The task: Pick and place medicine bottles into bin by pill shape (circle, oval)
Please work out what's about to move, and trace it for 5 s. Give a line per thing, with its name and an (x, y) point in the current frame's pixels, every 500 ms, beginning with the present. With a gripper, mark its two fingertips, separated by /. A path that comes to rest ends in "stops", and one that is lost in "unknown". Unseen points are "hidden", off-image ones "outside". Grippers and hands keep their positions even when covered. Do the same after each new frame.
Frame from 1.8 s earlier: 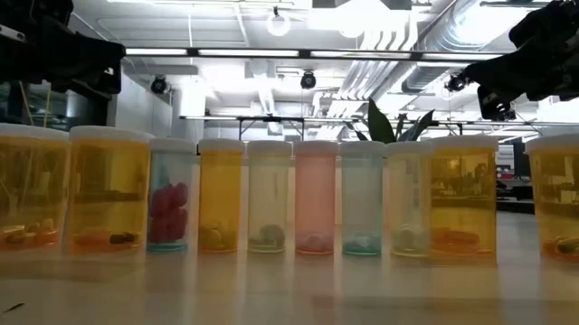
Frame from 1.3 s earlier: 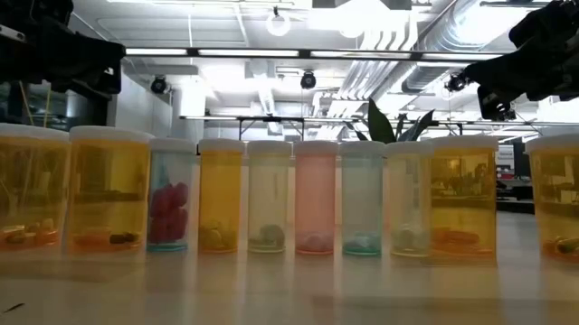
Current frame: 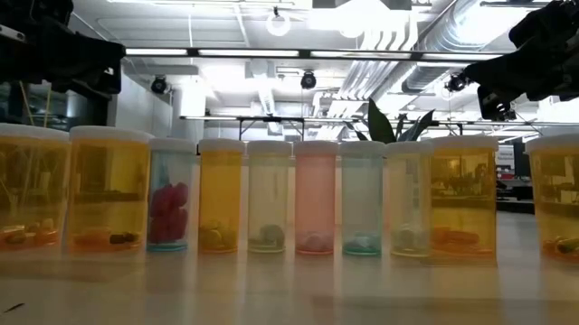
robot's right gripper: (464, 76)/(464, 76) (464, 76)/(464, 76) (464, 76)/(464, 76) (461, 77)/(461, 77) outside outside/(433, 11) outside/(537, 28) outside outside outside outside

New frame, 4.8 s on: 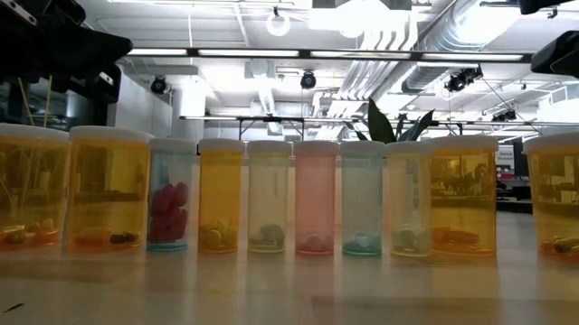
robot's right gripper: outside outside outside outside outside outside outside/(548, 71) (370, 92)/(365, 95) (359, 150)/(357, 150) (360, 162)/(358, 161) (357, 162)/(356, 161)

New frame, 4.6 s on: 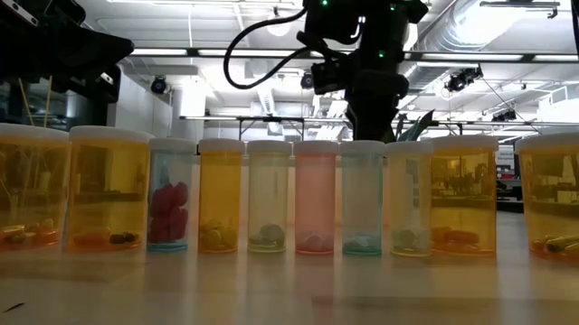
robot's right gripper: (358, 162)/(357, 161) (357, 162)/(356, 161) (355, 161)/(354, 161) (352, 160)/(351, 160) (352, 160)/(352, 160) (352, 160)/(352, 160) (352, 160)/(352, 160) (356, 161)/(354, 161) (364, 137)/(359, 139) (383, 52)/(372, 71) (438, 72)/(424, 82)

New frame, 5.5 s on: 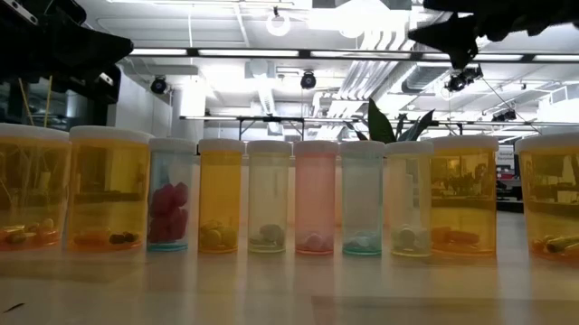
robot's left gripper: (135, 46)/(134, 46) (138, 39)/(138, 39) (144, 43)/(138, 34) (160, 47)/(149, 25) (179, 39)/(171, 16) (193, 26)/(185, 2) (195, 25)/(187, 1) (196, 26)/(188, 3) (195, 28)/(187, 6) stops
robot's right gripper: (421, 6)/(407, 34) (416, 15)/(402, 39) (414, 18)/(401, 41) (414, 18)/(401, 41) (413, 18)/(401, 41) (413, 18)/(401, 41) (413, 18)/(401, 41) (413, 16)/(401, 42) (436, 7)/(409, 43) outside/(513, 98) outside/(521, 144)

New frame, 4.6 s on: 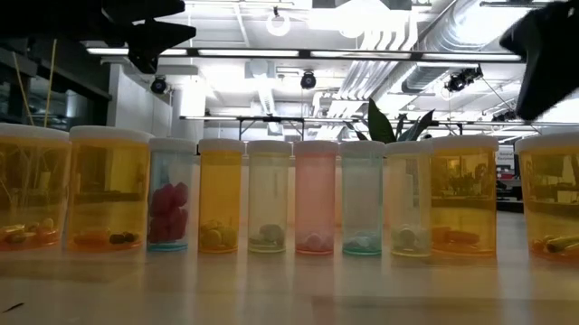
wide amber bottle with capsules: (565, 198) (555, 197) (547, 196) (547, 196) (547, 170) (546, 143) (546, 127) hidden hidden hidden hidden
robot's right gripper: outside/(514, 124) outside/(524, 148) (566, 146)/(513, 156) outside/(523, 196) (538, 178)/(494, 179) (538, 175)/(503, 176) (463, 37)/(445, 59) (349, 125)/(353, 124) (359, 157)/(363, 157) (362, 161)/(367, 163) (361, 160)/(367, 163)

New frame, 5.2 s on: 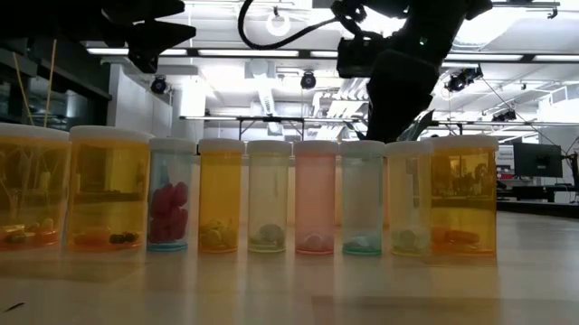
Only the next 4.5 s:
robot's right gripper: (362, 160)/(365, 161) (370, 109)/(368, 112) (393, 43)/(375, 76) outside outside outside/(332, 17) (342, 17)/(335, 37) (395, 24)/(384, 46) outside/(395, 29) outside/(395, 29)

